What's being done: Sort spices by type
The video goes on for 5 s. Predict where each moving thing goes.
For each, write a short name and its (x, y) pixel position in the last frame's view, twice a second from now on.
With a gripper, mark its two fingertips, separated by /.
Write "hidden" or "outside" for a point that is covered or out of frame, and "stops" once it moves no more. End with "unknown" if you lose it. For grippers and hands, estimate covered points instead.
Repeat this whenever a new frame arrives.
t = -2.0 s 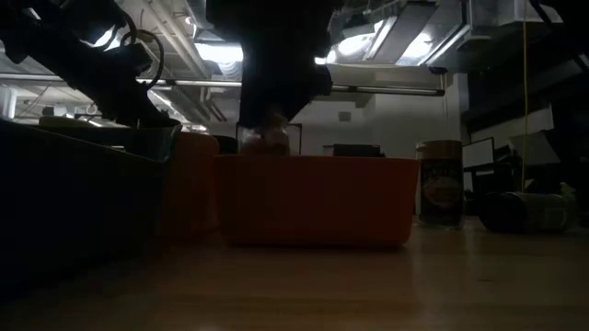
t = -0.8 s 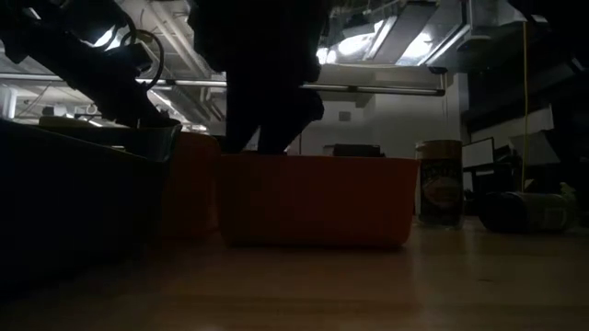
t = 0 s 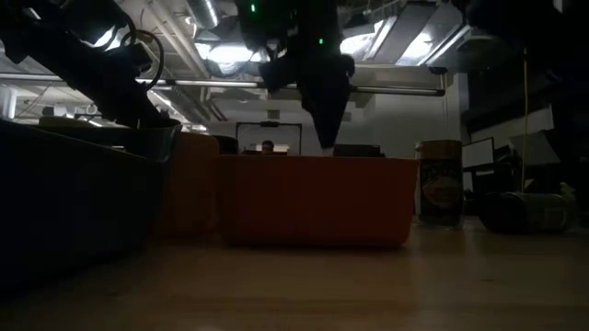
clear jar of pinkish spice: hidden hidden hidden hidden hidden hidden hidden (349, 127) (336, 148) (324, 176) hidden
robot's right gripper: (330, 147)/(326, 149) (348, 167)/(348, 168) (372, 185)/(370, 185) (371, 205)/(370, 203) (374, 206)/(373, 204) (373, 188)/(373, 188) (337, 147)/(338, 152) (358, 127)/(356, 136) (343, 153)/(340, 160) (325, 177)/(325, 180) (310, 184)/(312, 187)

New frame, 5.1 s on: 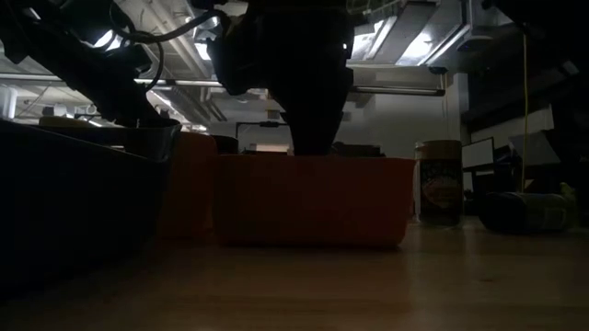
robot's right gripper: (310, 184)/(312, 187) (310, 185)/(312, 187) (306, 186)/(309, 185) (306, 186)/(310, 185) (341, 162)/(340, 170) (320, 129)/(322, 136) (295, 157)/(303, 161) (315, 203)/(323, 203) (316, 212)/(322, 211) (329, 207)/(333, 207) (331, 179)/(335, 181)

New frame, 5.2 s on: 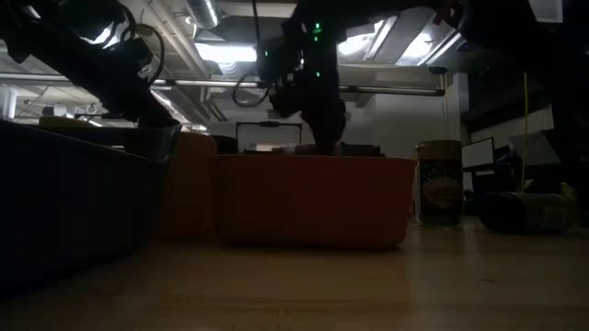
black-capped bottle of tan spice: (306, 159) (262, 120) (230, 99) (205, 82) (192, 71) (183, 62) (178, 56) (176, 54) (167, 45) (141, 59) (121, 99)
robot's left gripper: (169, 124)/(173, 121) (185, 86)/(176, 75) (181, 79)/(166, 64) (180, 77)/(165, 61) (180, 77)/(164, 61) (185, 59)/(169, 41) (182, 55)/(169, 41) (182, 56)/(169, 40) (174, 44)/(155, 23) (153, 42)/(122, 14) (141, 96)/(112, 77)
robot's right gripper: (325, 163)/(329, 165) (280, 128)/(285, 134) (227, 103)/(234, 110) (224, 101)/(232, 109) (206, 90)/(215, 99) (187, 75)/(197, 86) (183, 71)/(194, 83) (182, 70)/(195, 84) (212, 56)/(226, 77) (245, 63)/(257, 83) (236, 51)/(249, 75)

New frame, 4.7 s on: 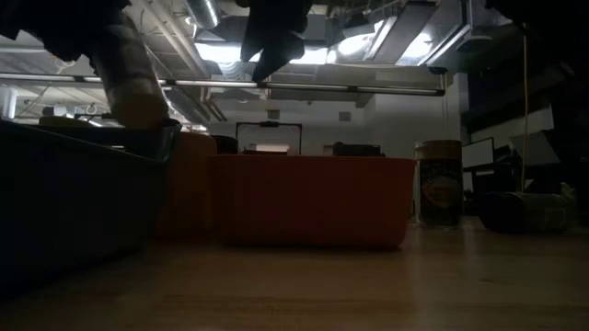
black-capped bottle of tan spice: (128, 74) (117, 117) (118, 161) (121, 169) stops
robot's left gripper: (146, 70)/(118, 48) (141, 115)/(112, 99) (142, 150)/(113, 141) (140, 156)/(106, 146) (137, 157)/(99, 143) (134, 141)/(96, 124) (128, 118)/(91, 95) (133, 77)/(93, 50) (136, 47)/(100, 18) (136, 48)/(102, 19) (140, 51)/(110, 23)
robot's right gripper: (243, 61)/(255, 81) (223, 38)/(236, 66) (194, 28)/(210, 63) (192, 18)/(208, 56) (195, 20)/(210, 58) (210, 30)/(222, 65) (242, 42)/(250, 72) (297, 49)/(303, 66) (329, 55)/(335, 63) (338, 70)/(345, 77) (370, 112)/(376, 116)

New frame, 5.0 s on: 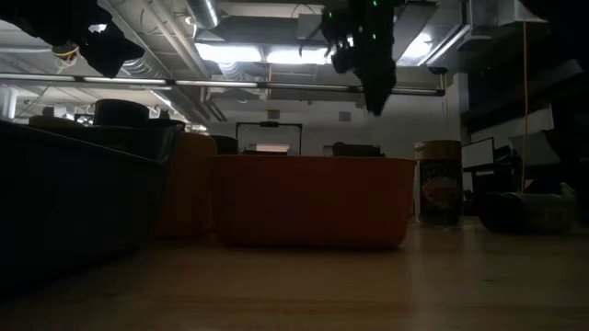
glass bottle of dark brown spice: hidden hidden hidden hidden hidden hidden hidden hidden (321, 99) (294, 69) (267, 35)
robot's left gripper: (140, 51)/(110, 23) (139, 54)/(109, 27) (139, 54)/(109, 26) (139, 54)/(109, 26) (139, 54)/(109, 26) (139, 54)/(110, 27) (141, 55)/(113, 29) (141, 55)/(113, 29) (142, 56)/(115, 29) (163, 24)/outside (208, 22)/outside
robot's right gripper: (370, 112)/(376, 116) (394, 149)/(399, 152) (390, 160)/(393, 158) (393, 161)/(397, 162) (396, 169)/(397, 171) (393, 191)/(396, 190) (392, 190)/(395, 191) (384, 193)/(389, 196) (334, 142)/(337, 148) (272, 51)/(276, 67) (257, 21)/(262, 42)

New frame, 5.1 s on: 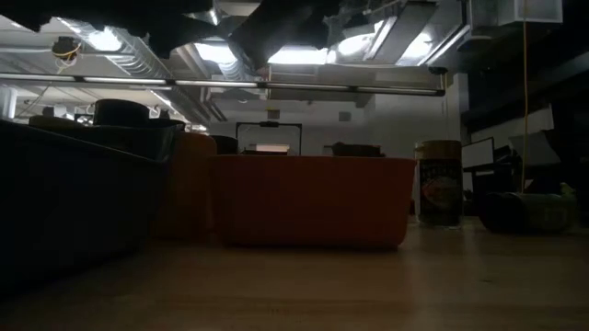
glass bottle of dark brown spice: (265, 32) (256, 39) (248, 42) (248, 40) (251, 40) (253, 40) (253, 38) (249, 31) (238, 28) (224, 23) (206, 18)
robot's left gripper: (215, 27)/(209, 6) (234, 36)/(227, 12) (236, 48)/(229, 27) (233, 58)/(226, 40) (232, 58)/(227, 44) (232, 58)/(226, 45) (233, 52)/(228, 37) (234, 47)/(229, 32) (233, 51)/(228, 36) (234, 50)/(228, 35) (228, 35)/(222, 19)
robot's right gripper: (256, 19)/(261, 40) (243, 27)/(251, 49) (233, 27)/(241, 51) (231, 24)/(239, 49) (226, 16)/(235, 44) (235, 1)/(242, 26) (291, 5)/(295, 22) (290, 40)/(301, 49) (261, 40)/(276, 52) (242, 20)/(259, 37) (255, 36)/(270, 48)

